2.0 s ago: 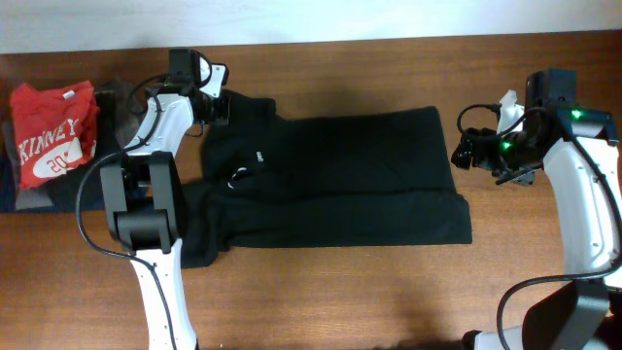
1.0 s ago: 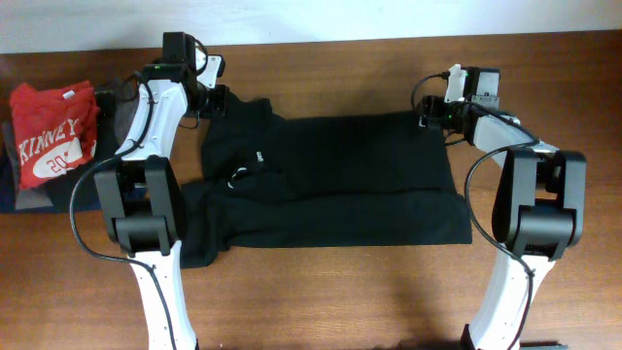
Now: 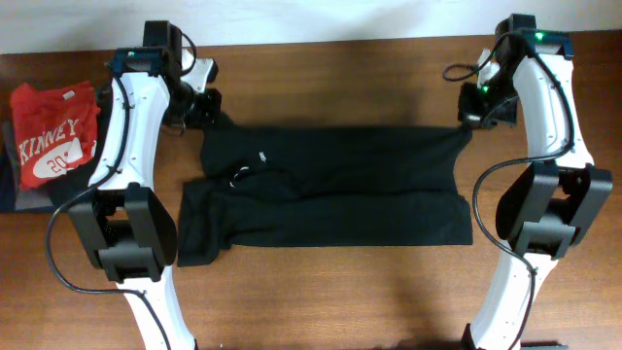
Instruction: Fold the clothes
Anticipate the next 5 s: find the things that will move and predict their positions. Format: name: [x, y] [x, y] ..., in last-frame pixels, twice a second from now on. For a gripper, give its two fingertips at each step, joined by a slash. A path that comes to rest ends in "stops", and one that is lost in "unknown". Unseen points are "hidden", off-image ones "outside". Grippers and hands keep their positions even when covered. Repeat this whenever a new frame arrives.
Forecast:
black t-shirt: [323, 189] [319, 209] [321, 213] [321, 214] [321, 214] [321, 214] [321, 214] [337, 212] stops
robot's left gripper: [216, 122]/[216, 122] [213, 169]/[213, 169] [215, 223]/[215, 223] [213, 240]/[220, 239] [211, 228]/[219, 228] [206, 197]/[227, 197] [207, 196]/[228, 196] [207, 195]/[228, 196] [207, 195]/[228, 196] [206, 195]/[229, 196] [214, 196]/[241, 197]
robot's right gripper: [465, 129]/[465, 129] [466, 186]/[466, 186] [466, 200]/[466, 200] [465, 217]/[486, 219] [480, 217]/[501, 224] [449, 204]/[487, 217] [440, 214]/[475, 226] [454, 219]/[455, 220] [427, 174]/[428, 174] [348, 206]/[365, 200] [385, 167]/[405, 163]

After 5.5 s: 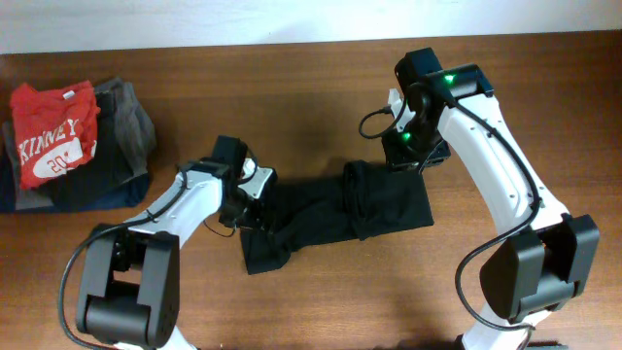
black t-shirt: [334, 209] [320, 207] [262, 197] [278, 190] [293, 194] [298, 196] [302, 198] [303, 198] [300, 198] [298, 196] [297, 192]
robot's left gripper: [256, 222]/[283, 226] [266, 220]/[272, 220] [180, 192]/[183, 191] [280, 179]/[283, 180] [313, 191]/[322, 194] [240, 131]/[254, 132] [281, 184]/[291, 185] [315, 200]/[325, 202] [257, 151]/[275, 153] [242, 181]/[260, 183] [233, 188]/[250, 190]
robot's right gripper: [389, 168]/[410, 165] [390, 171]/[411, 167] [390, 172]/[411, 169] [393, 178]/[414, 175] [393, 179]/[415, 176] [393, 179]/[415, 176] [393, 181]/[415, 177] [394, 181]/[416, 178] [370, 178]/[393, 172] [315, 182]/[320, 180] [319, 169]/[332, 162]

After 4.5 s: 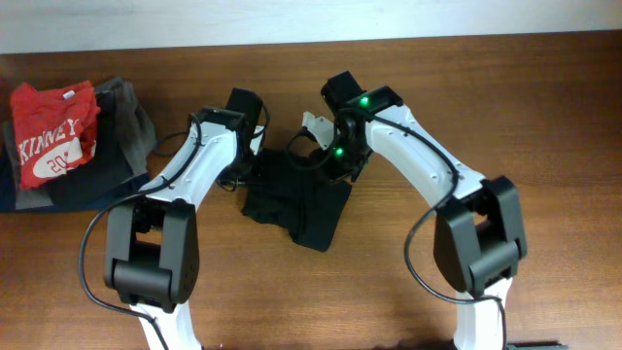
black t-shirt: [298, 196] [297, 192] [300, 192] [300, 192] [280, 174] [231, 131] [140, 102] [71, 87] [73, 114] stops
robot's left gripper: [242, 181]/[260, 183] [233, 188]/[250, 190] [229, 222]/[236, 222] [232, 156]/[264, 158] [262, 174]/[282, 175] [229, 127]/[232, 126] [108, 88]/[112, 86] [35, 80]/[39, 77] outside/[27, 117] [0, 111]/[48, 81] [162, 127]/[211, 116]
robot's right gripper: [315, 182]/[320, 180] [319, 169]/[332, 162] [347, 145]/[375, 134] [351, 157]/[381, 146] [351, 161]/[382, 150] [354, 164]/[384, 152] [355, 163]/[386, 152] [355, 163]/[386, 152] [355, 163]/[386, 152] [352, 157]/[385, 145] [390, 152]/[434, 151]

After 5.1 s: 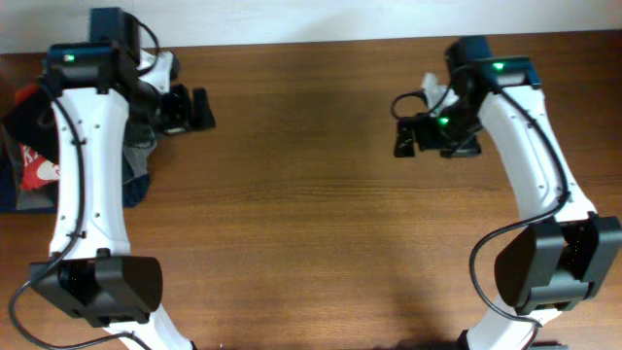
robot's left gripper: [166, 138]/[216, 128] [178, 147]/[236, 153] [118, 221]/[183, 218] [122, 271]/[183, 271] [122, 272]/[183, 273] [122, 272]/[183, 273] [122, 272]/[183, 273] [122, 272]/[182, 273] [150, 246]/[207, 247] [158, 218]/[214, 217] [157, 224]/[211, 221]
robot's right gripper: [399, 155]/[443, 156] [426, 168]/[478, 164] [441, 240]/[495, 231] [440, 248]/[494, 240] [441, 227]/[496, 218] [430, 213]/[483, 201] [427, 217]/[479, 205] stops

